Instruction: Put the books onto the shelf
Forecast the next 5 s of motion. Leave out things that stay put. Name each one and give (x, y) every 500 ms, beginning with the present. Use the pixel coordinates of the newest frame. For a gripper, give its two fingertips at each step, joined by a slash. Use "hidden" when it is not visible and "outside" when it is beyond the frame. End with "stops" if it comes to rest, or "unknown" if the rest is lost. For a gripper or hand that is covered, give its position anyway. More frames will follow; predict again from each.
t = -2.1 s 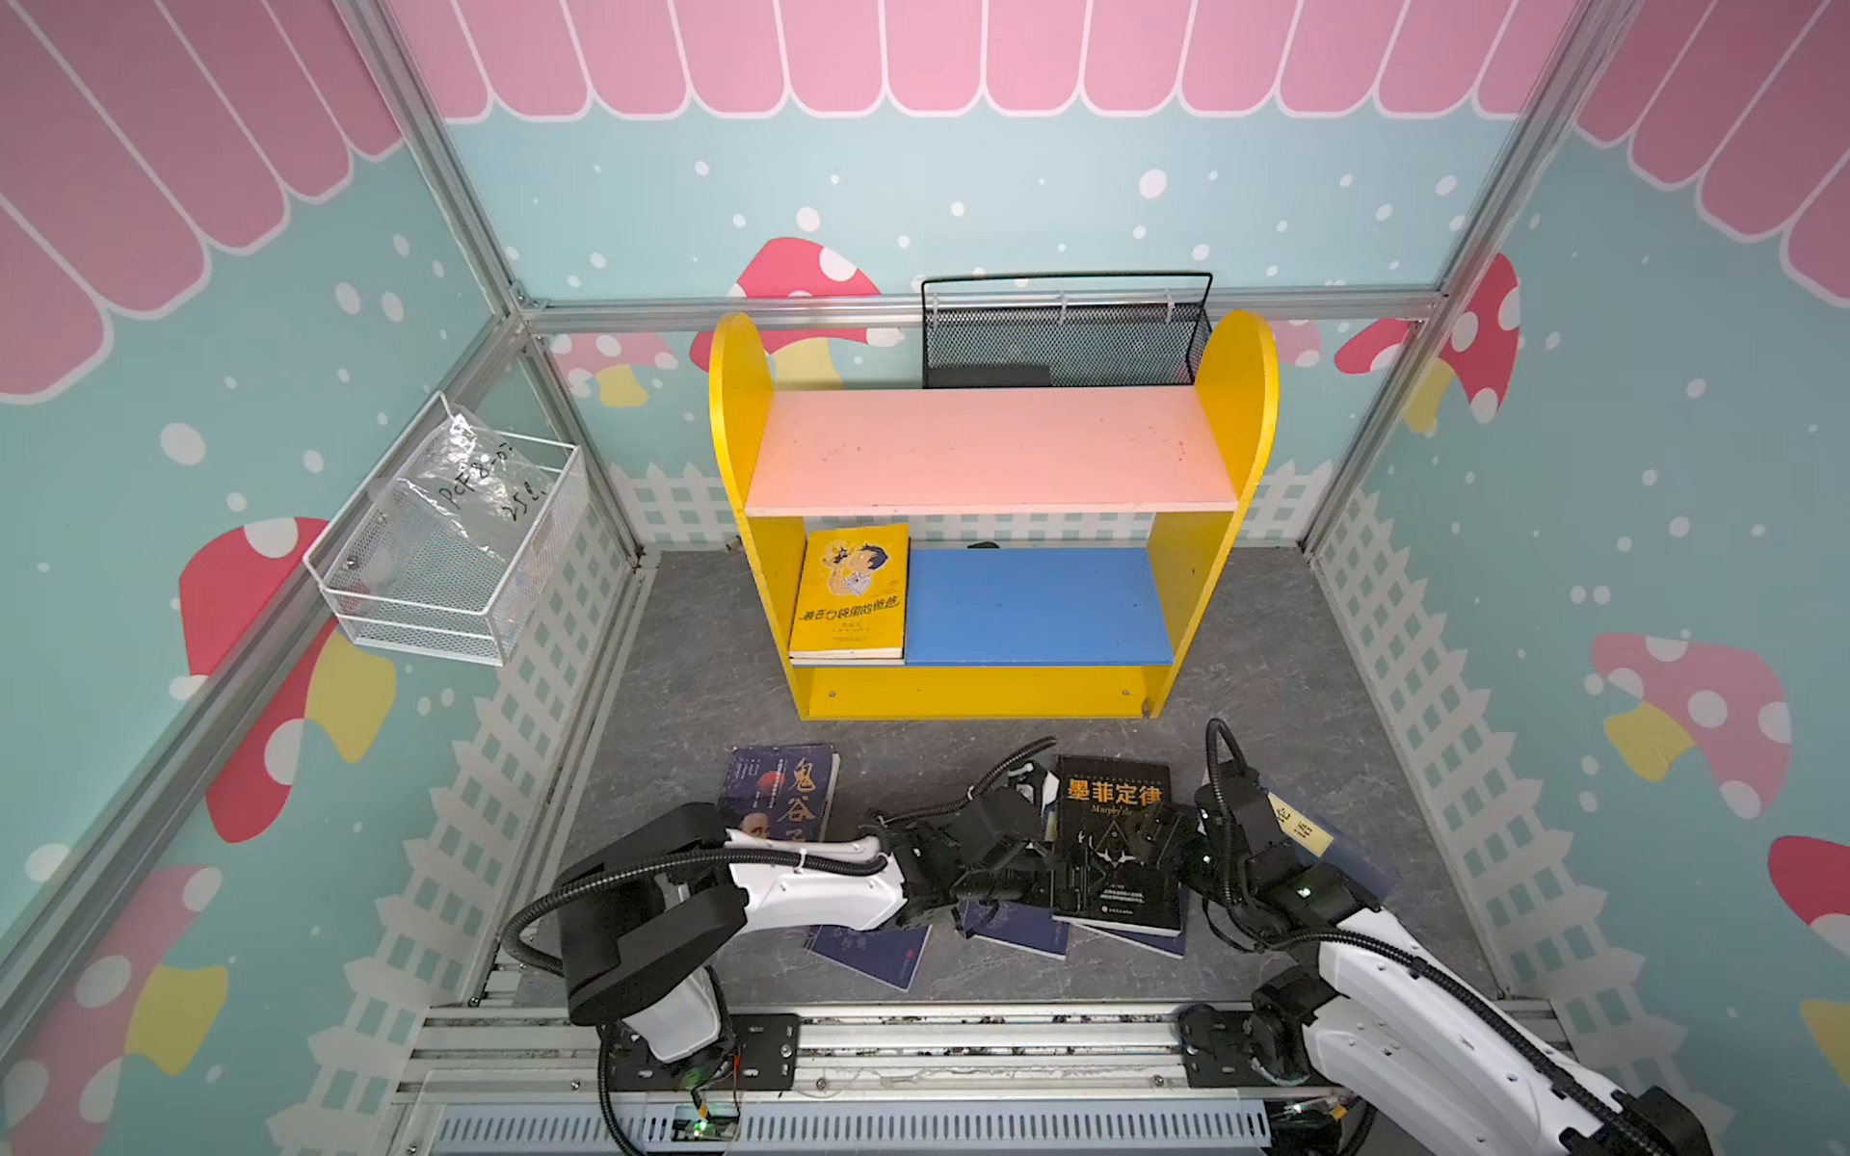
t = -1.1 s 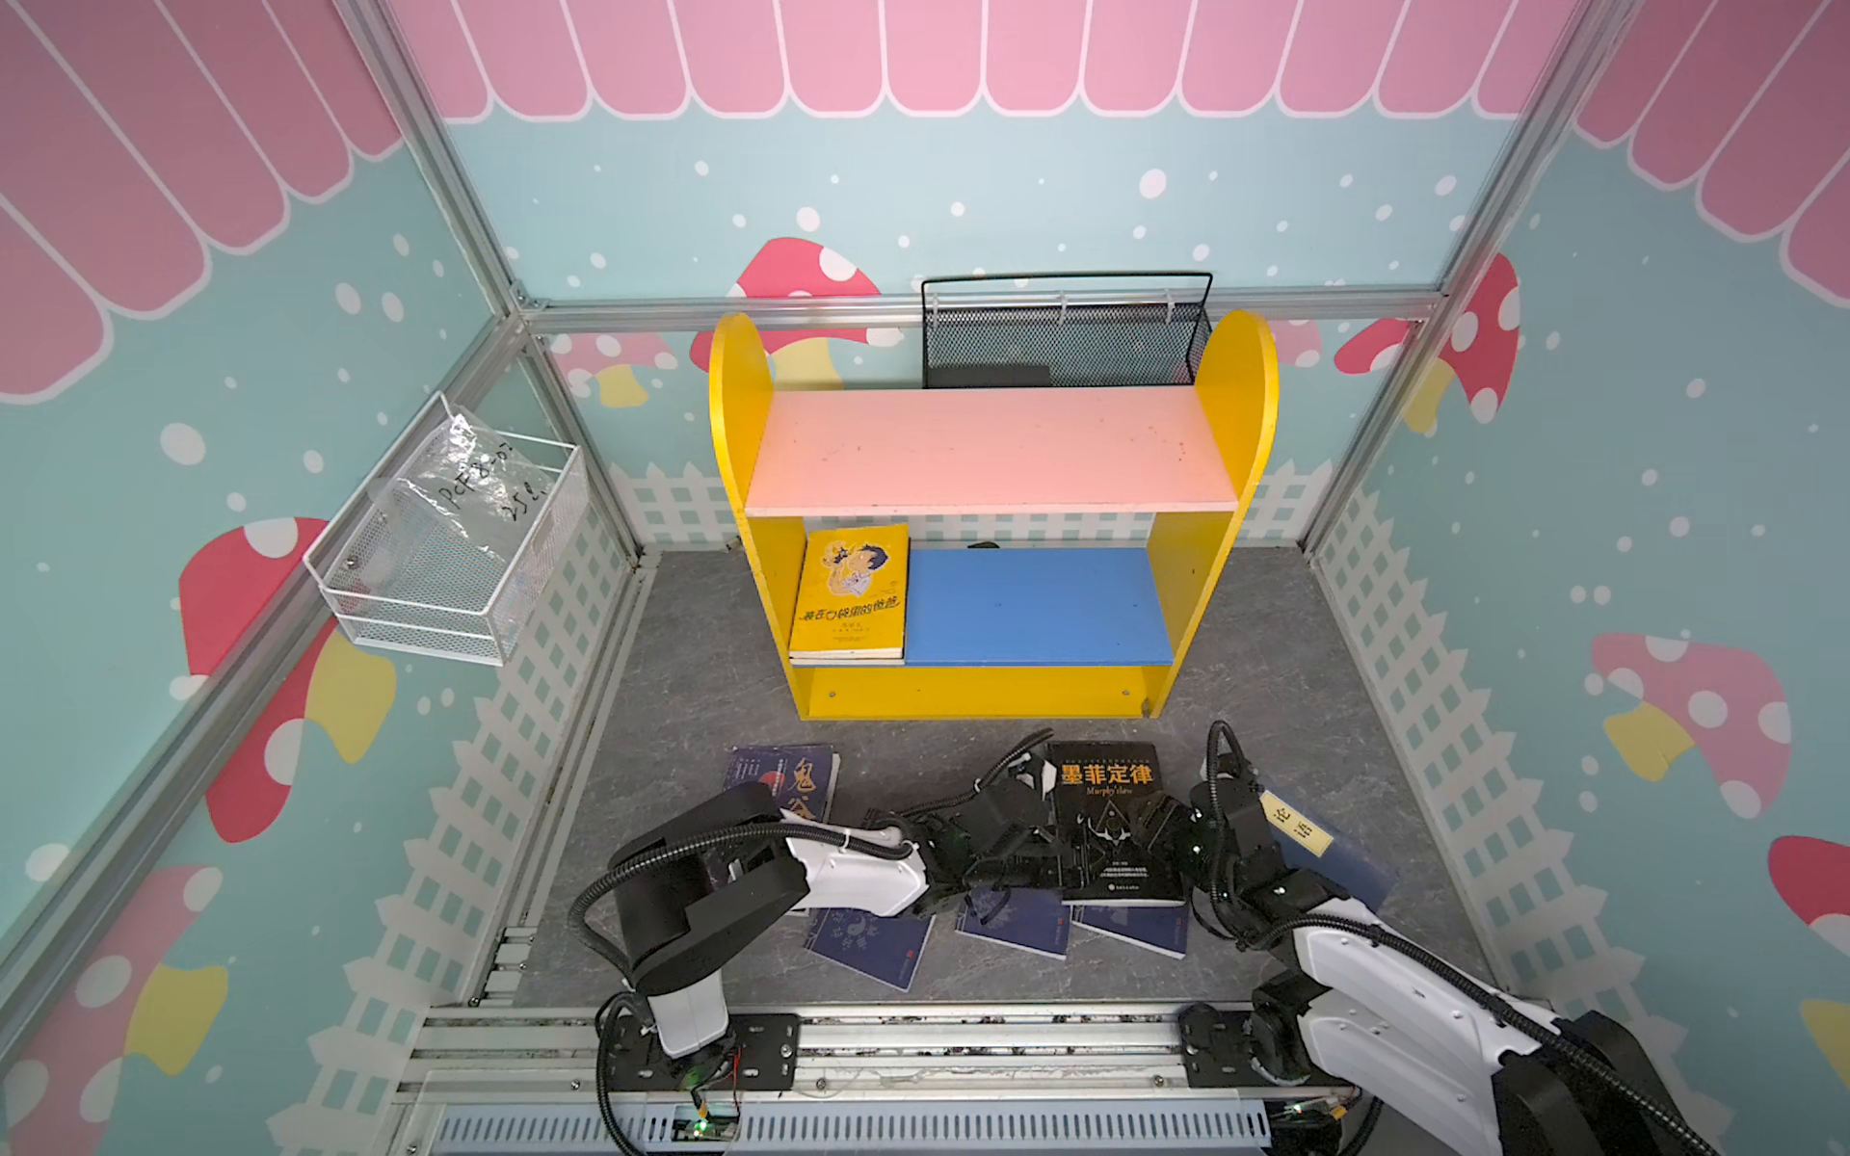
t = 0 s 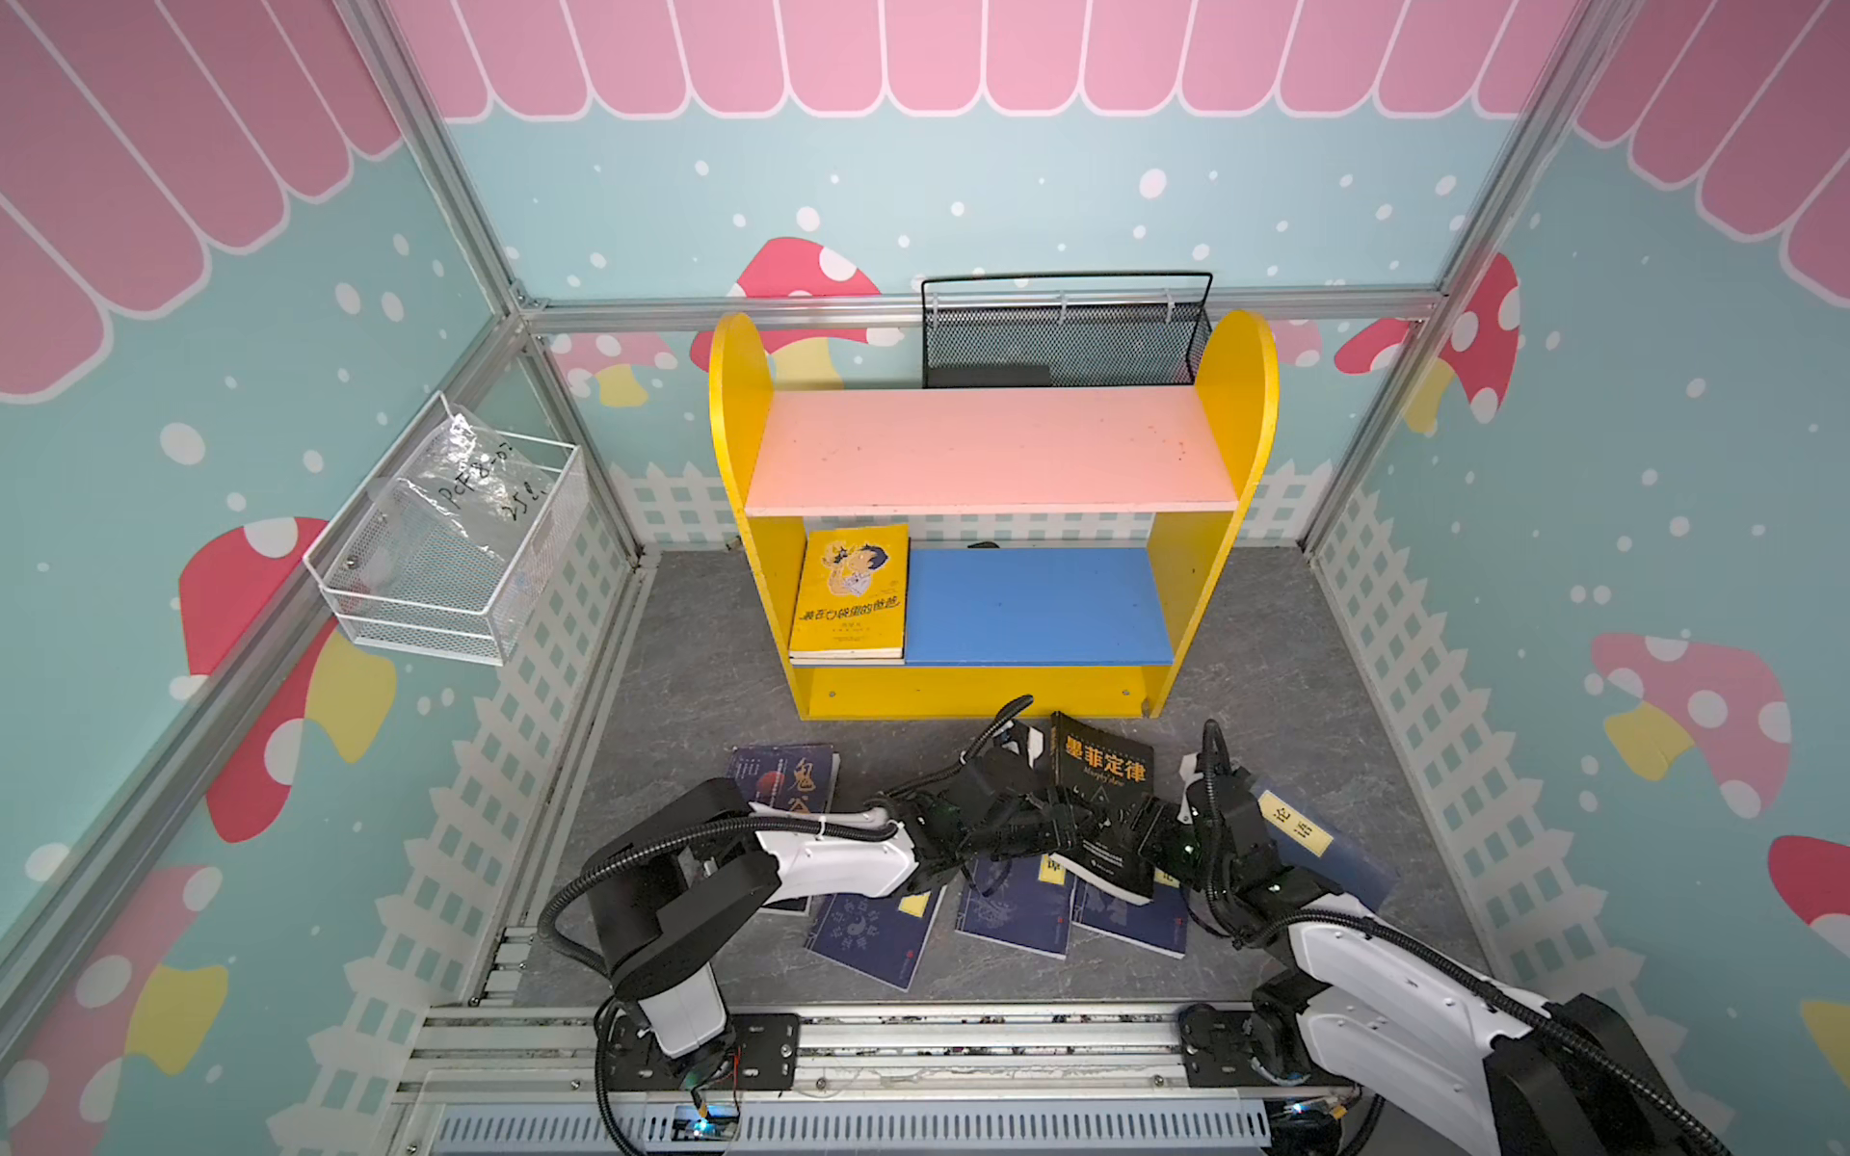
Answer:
black book with antlers: (1104, 803) (1101, 806) (1078, 728) (1014, 673) (998, 663) (989, 665) (978, 654) (970, 666) (955, 654) (915, 617) (870, 590)
left gripper: (1081, 812)/(1072, 835) (1075, 818)/(1067, 841) (1044, 760)/(1038, 783) (974, 710)/(963, 732) (960, 709)/(952, 726) (949, 709)/(940, 726) (937, 700)/(929, 717) (899, 696)/(892, 723) (822, 708)/(822, 742) (784, 720)/(787, 750) (781, 728)/(783, 754)
right gripper: (1133, 827)/(1139, 855) (1133, 829)/(1139, 855) (1099, 763)/(1107, 789) (1046, 751)/(1058, 768) (1021, 769)/(1033, 783) (1013, 758)/(1022, 772) (1006, 759)/(1016, 774) (995, 752)/(1007, 767) (970, 720)/(982, 734) (925, 679)/(936, 691) (884, 647)/(896, 659)

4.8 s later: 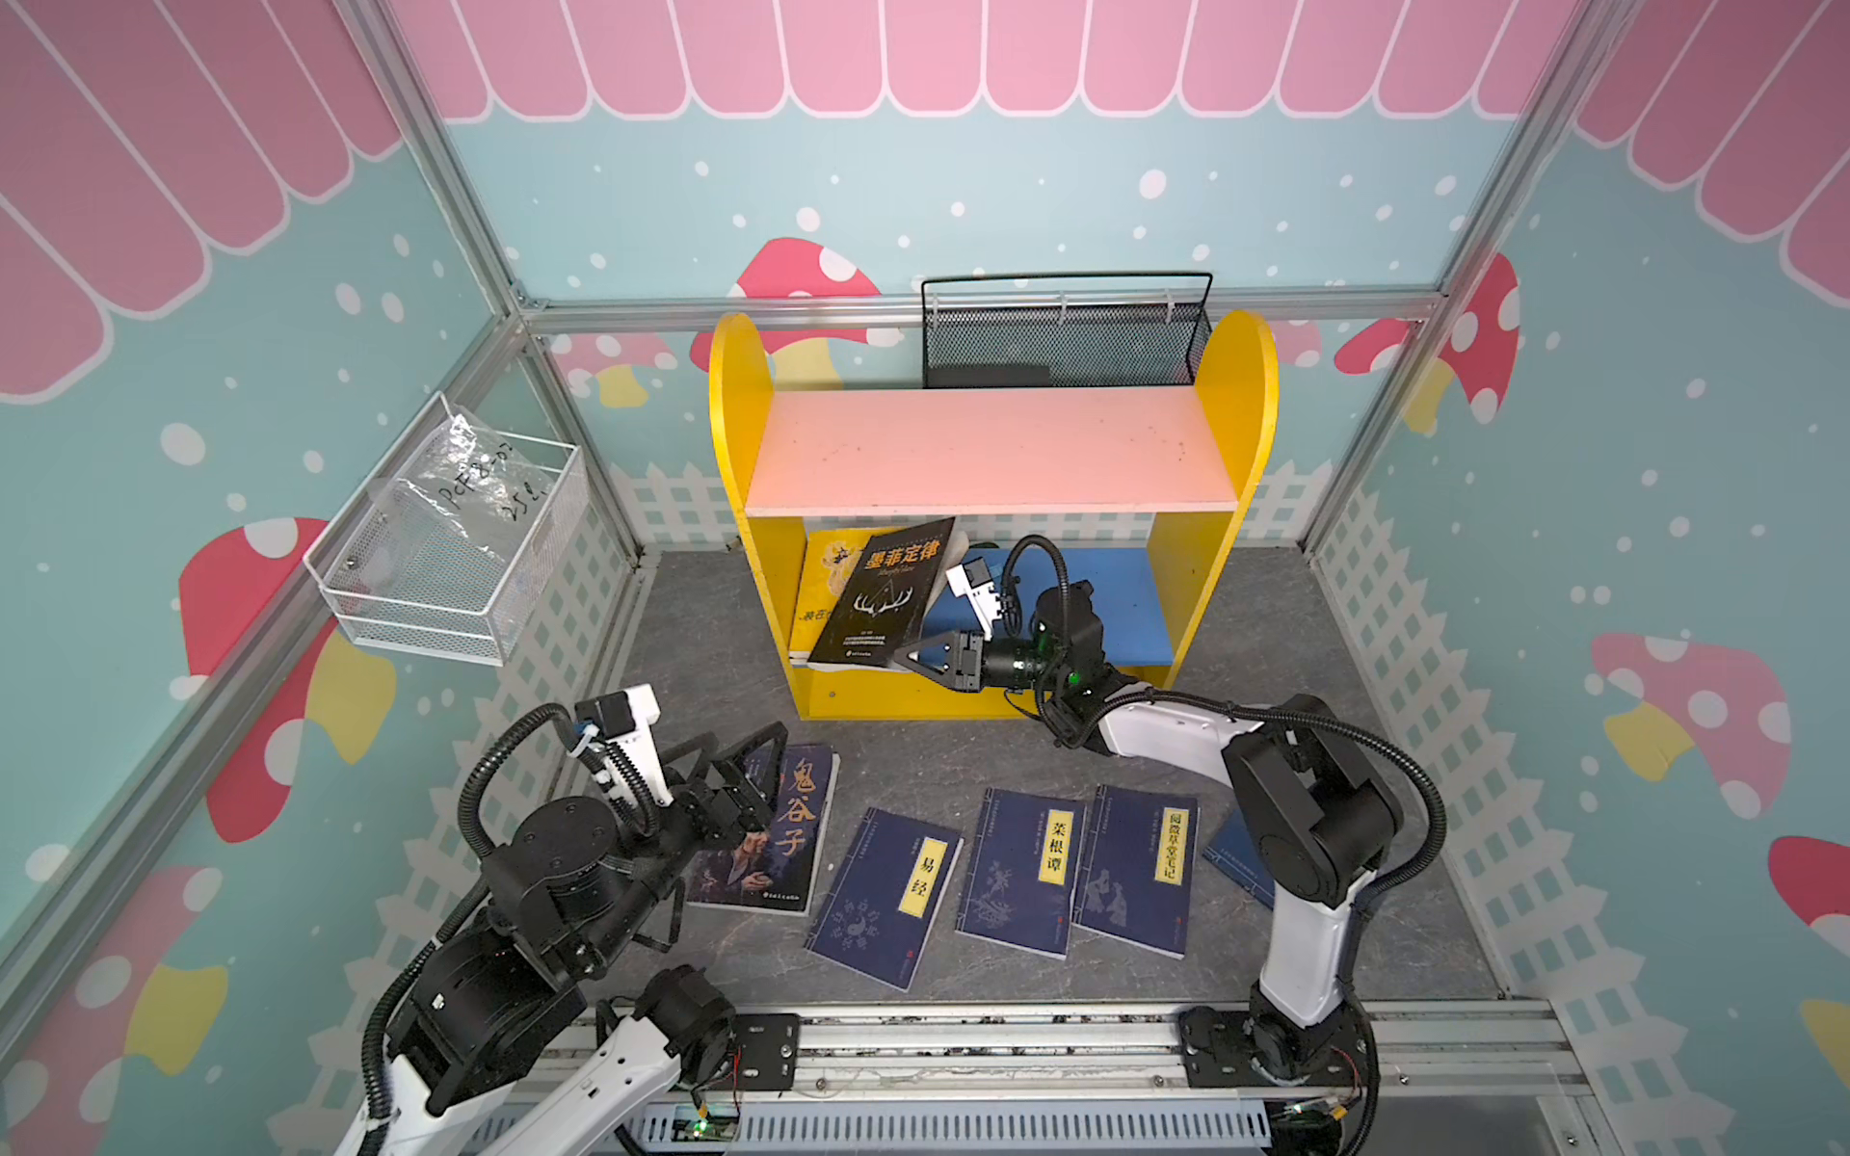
black book with antlers: (884, 592) (861, 584) stops
right gripper: (893, 656)/(905, 665) (883, 637)/(894, 649) (880, 627)/(892, 638) stops

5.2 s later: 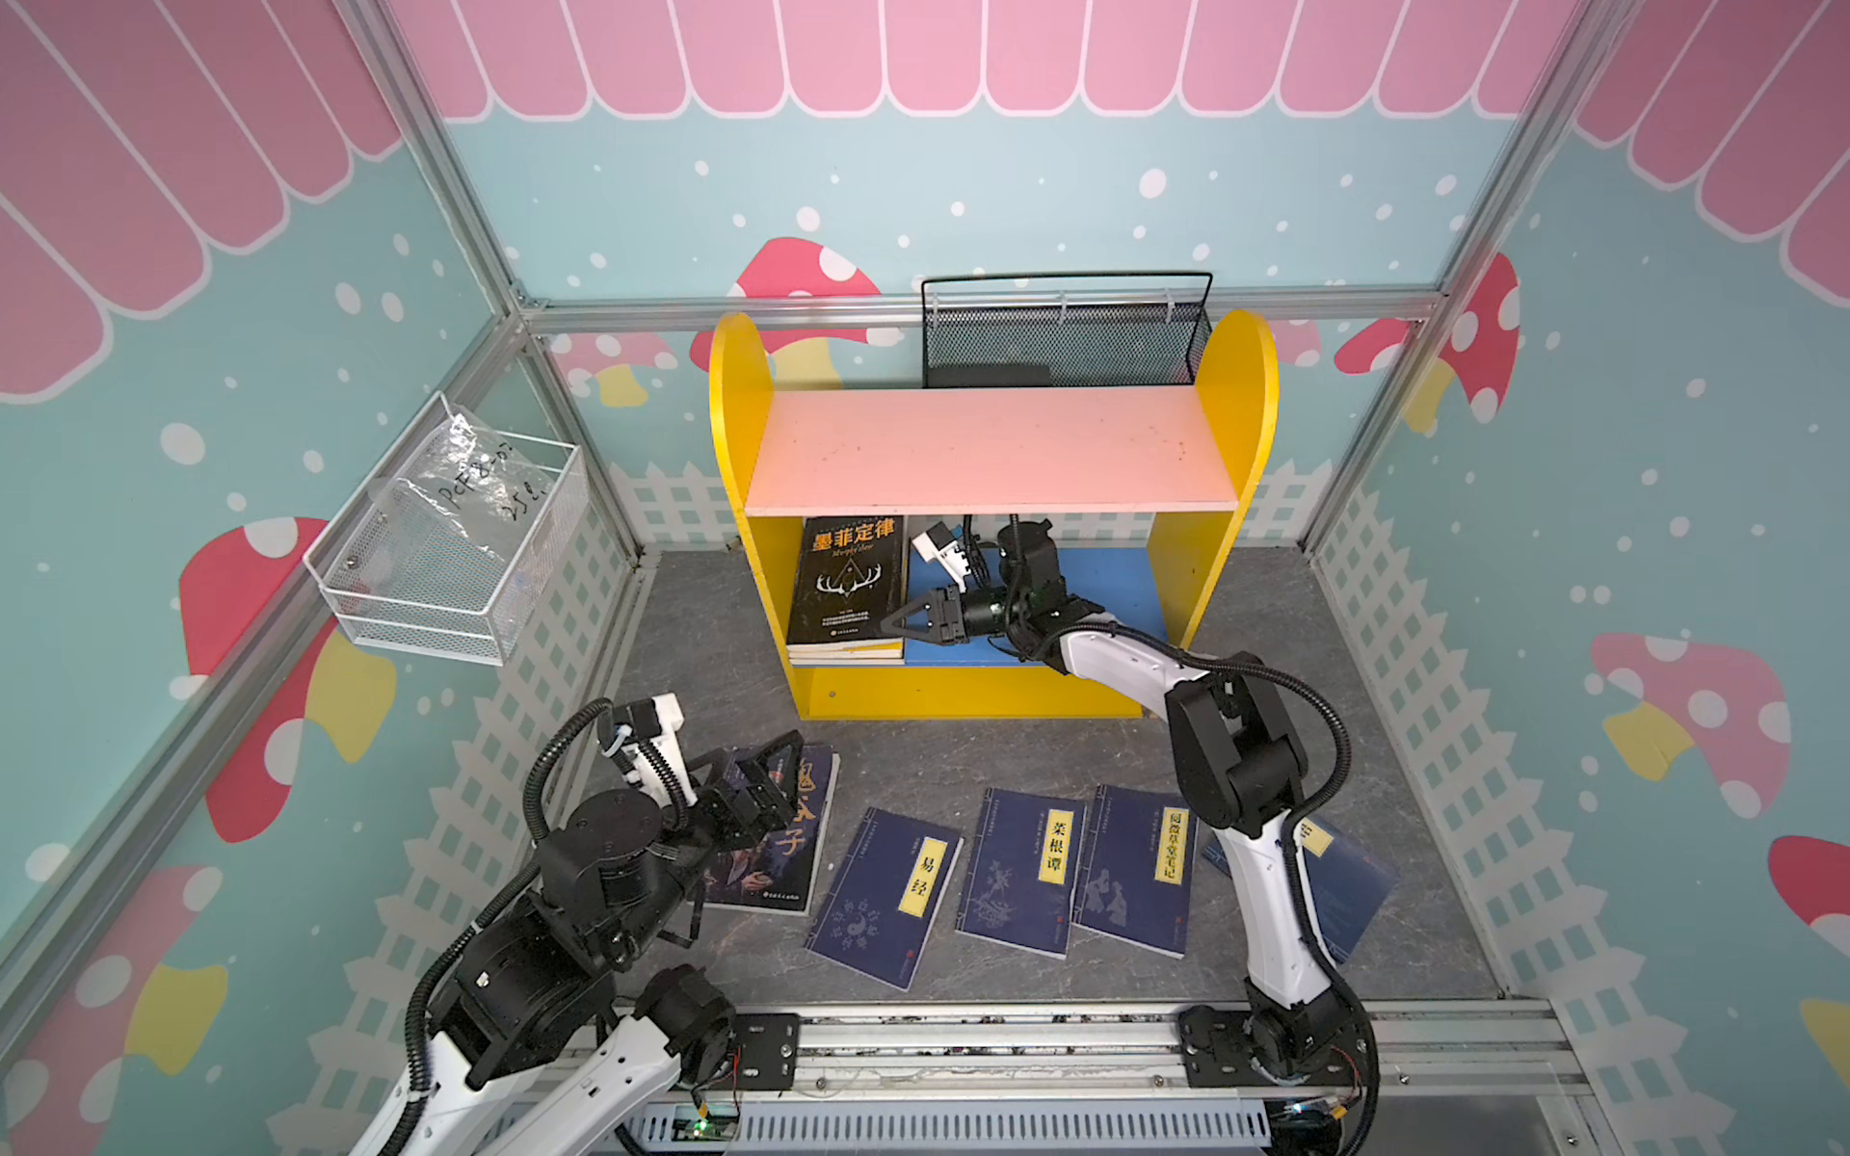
purple book with portrait: (769, 827) (769, 827) (769, 827) (769, 827) (769, 827) (769, 827) (768, 827) (766, 827) (786, 817) (819, 787) (813, 789)
navy book with yellow label: (884, 896) (884, 896) (884, 896) (884, 896) (884, 896) (884, 896) (884, 896) (884, 896) (902, 898) (925, 891) (928, 890)
left gripper: (798, 731)/(801, 757) (798, 732)/(801, 757) (798, 733)/(801, 757) (800, 736)/(803, 759) (832, 743)/(831, 772) (836, 766)/(835, 797) (757, 792)/(755, 829) (724, 794)/(724, 827) (752, 785)/(745, 819) (780, 756)/(774, 790) (782, 779)/(775, 808)
right gripper: (879, 616)/(890, 630) (879, 617)/(887, 634) (879, 622)/(887, 640) (895, 633)/(900, 652) (944, 668)/(947, 688) (991, 735)/(999, 760) (928, 774)/(936, 801) (821, 795)/(824, 823) (832, 790)/(834, 819) (838, 764)/(843, 798) (834, 766)/(841, 799)

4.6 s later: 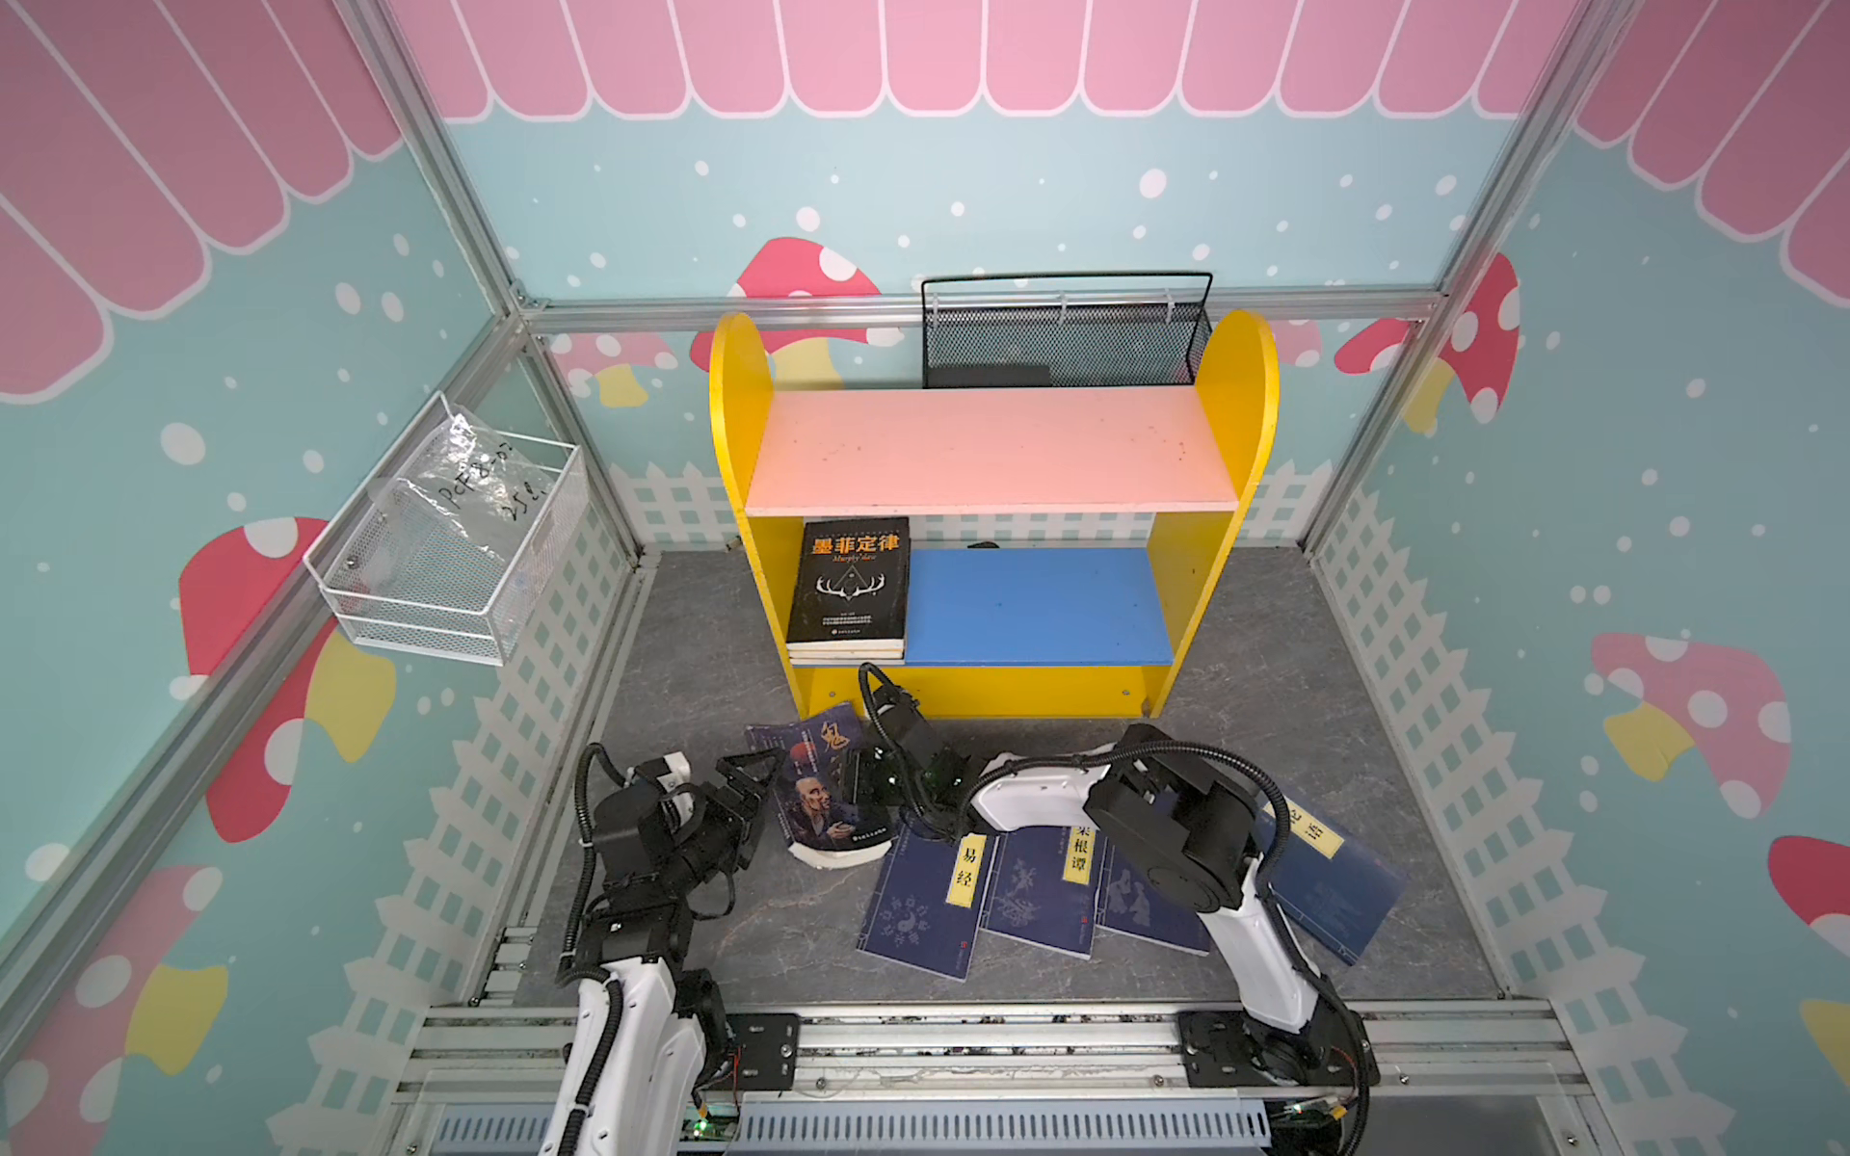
purple book with portrait: (824, 783) (811, 790) (802, 783) (808, 725) (823, 656) (850, 628) (857, 622) (859, 618) (874, 615) (881, 613) (891, 620)
left gripper: (783, 751)/(778, 786) (782, 784)/(774, 812) (782, 798)/(773, 821) (788, 740)/(777, 763) (796, 680)/(787, 700) (809, 658)/(803, 676) (815, 655)/(809, 672) (818, 653)/(812, 670) (832, 647)/(824, 664) stops
right gripper: (838, 760)/(844, 795) (833, 766)/(841, 800) (832, 758)/(842, 793) (842, 692)/(858, 739) (888, 716)/(873, 765) (941, 716)/(929, 784) (948, 684)/(937, 745) (945, 647)/(931, 694) (952, 660)/(929, 707) (944, 677)/(922, 703) (937, 694)/(928, 712)

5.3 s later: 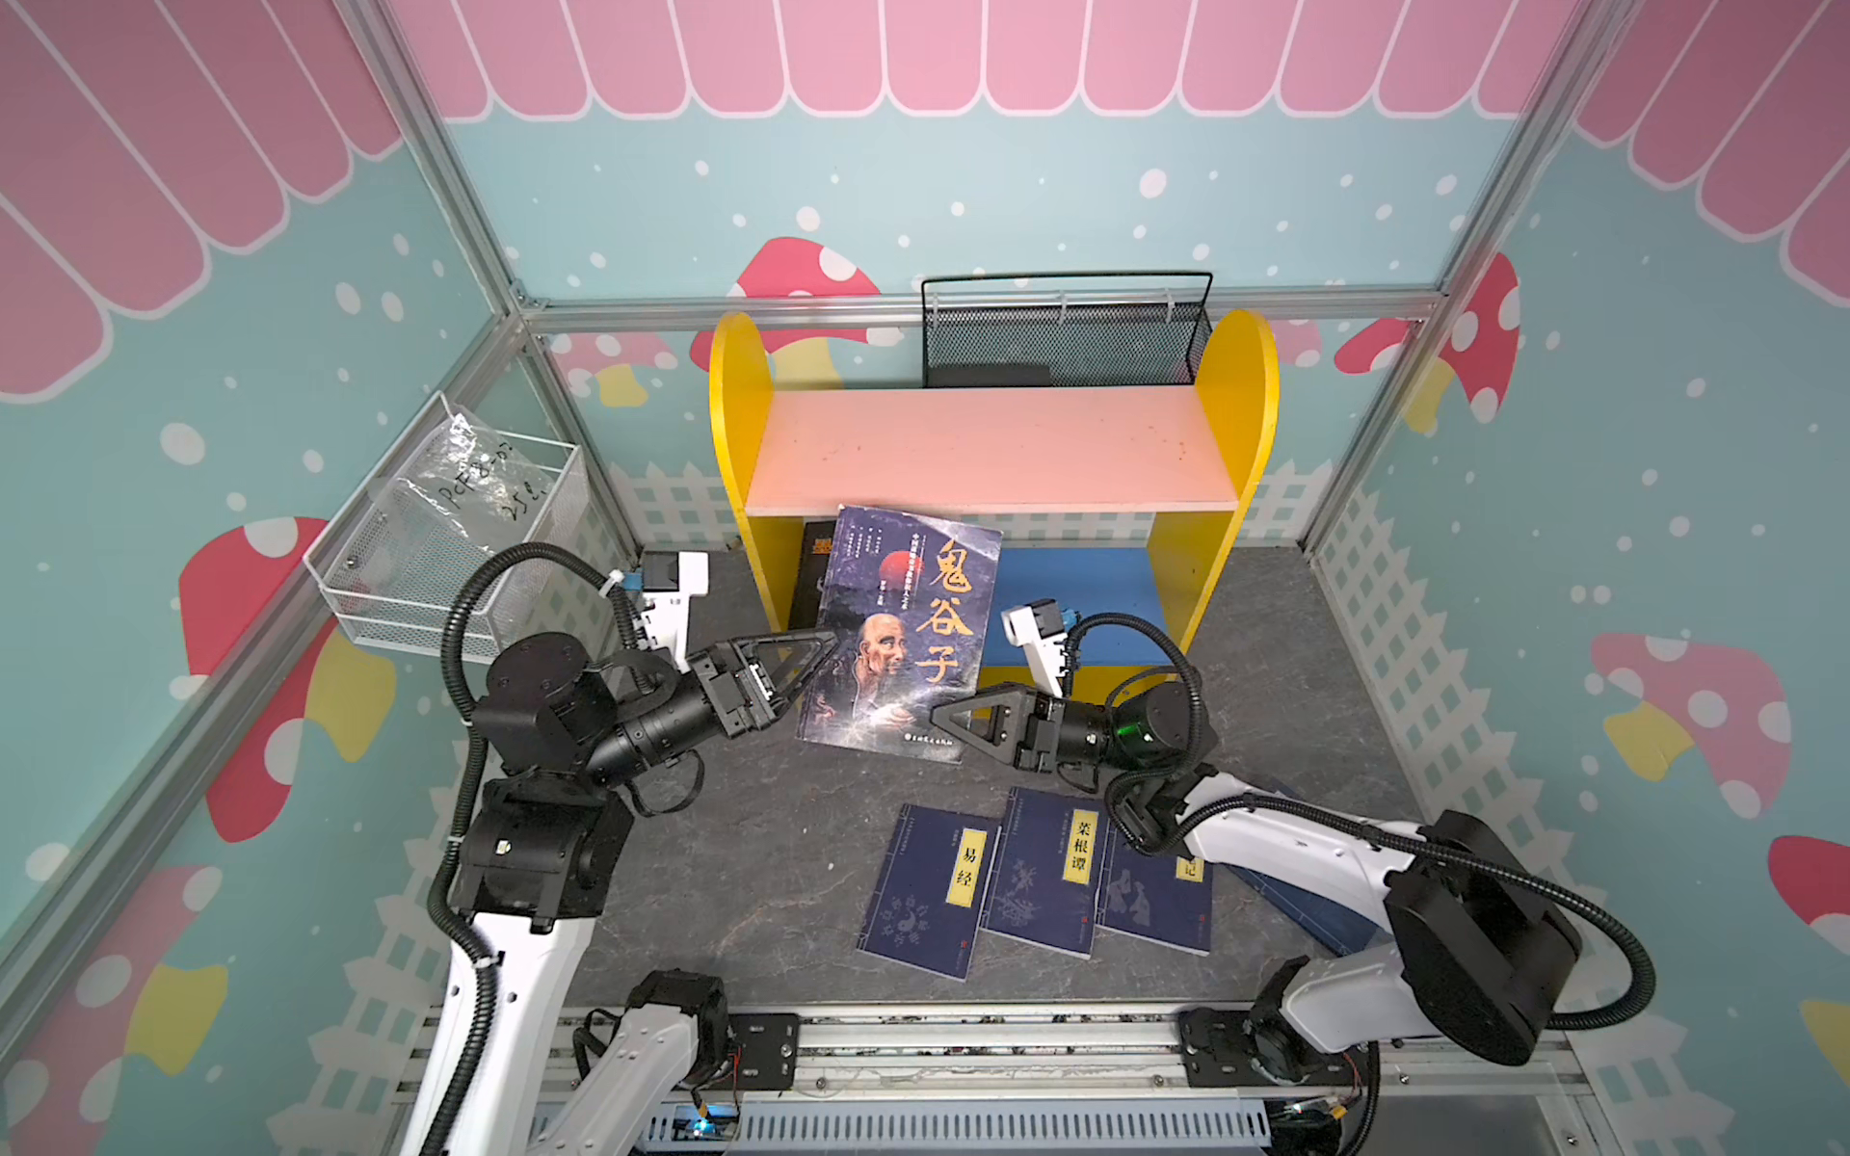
purple book with portrait: (902, 633) (934, 691) (896, 604) (873, 588) (854, 576) stops
left gripper: (835, 636)/(830, 656) (749, 653)/(749, 685) (783, 691)/(783, 714) (796, 705)/(796, 725) (807, 715)/(806, 733) stops
right gripper: (928, 711)/(939, 725) (951, 737)/(960, 754) (908, 653)/(916, 670) (884, 628)/(895, 643) (868, 607)/(879, 621) (867, 597)/(878, 612) stops

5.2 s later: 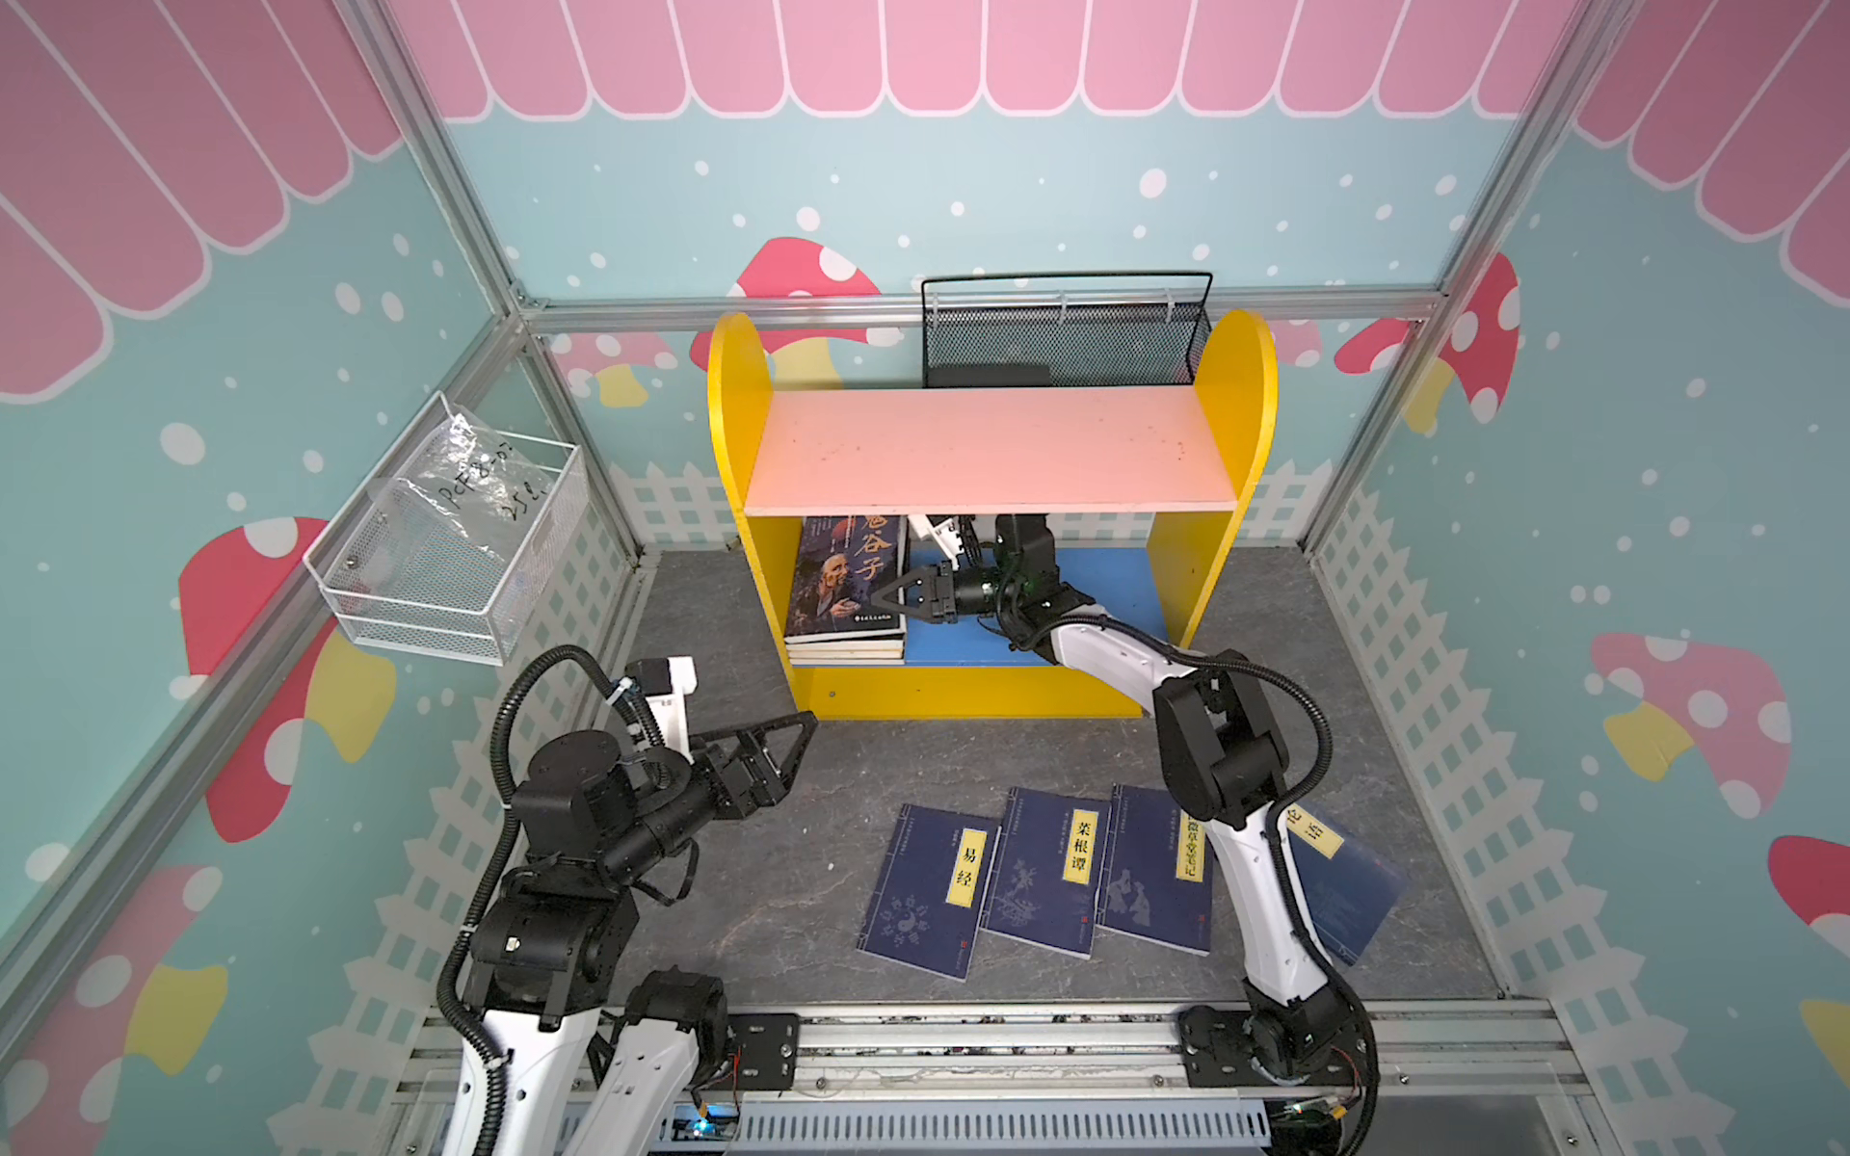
navy book with yellow label: (928, 890) (928, 890) (928, 890) (928, 890) (928, 890) (928, 890) (928, 890) (928, 890) (925, 890) (931, 869) (939, 853)
navy book with yellow label: (1046, 870) (1046, 870) (1046, 870) (1046, 870) (1046, 870) (1046, 870) (1046, 870) (1046, 870) (1046, 870) (1053, 859) (1069, 829)
left gripper: (812, 714)/(809, 734) (812, 714)/(809, 734) (812, 714)/(809, 734) (812, 716)/(809, 734) (812, 717)/(809, 737) (815, 725)/(812, 748) (893, 795)/(885, 821) (920, 852)/(909, 880) (925, 858)/(911, 887) (931, 843)/(916, 872) (931, 832)/(914, 864)
right gripper: (867, 592)/(879, 607) (867, 592)/(879, 607) (867, 592)/(874, 612) (873, 590)/(878, 613) (881, 598)/(887, 618) (925, 628)/(925, 648) (982, 697)/(987, 720) (991, 823)/(991, 855) (967, 840)/(973, 867) (960, 816)/(968, 842) (957, 795)/(968, 824)

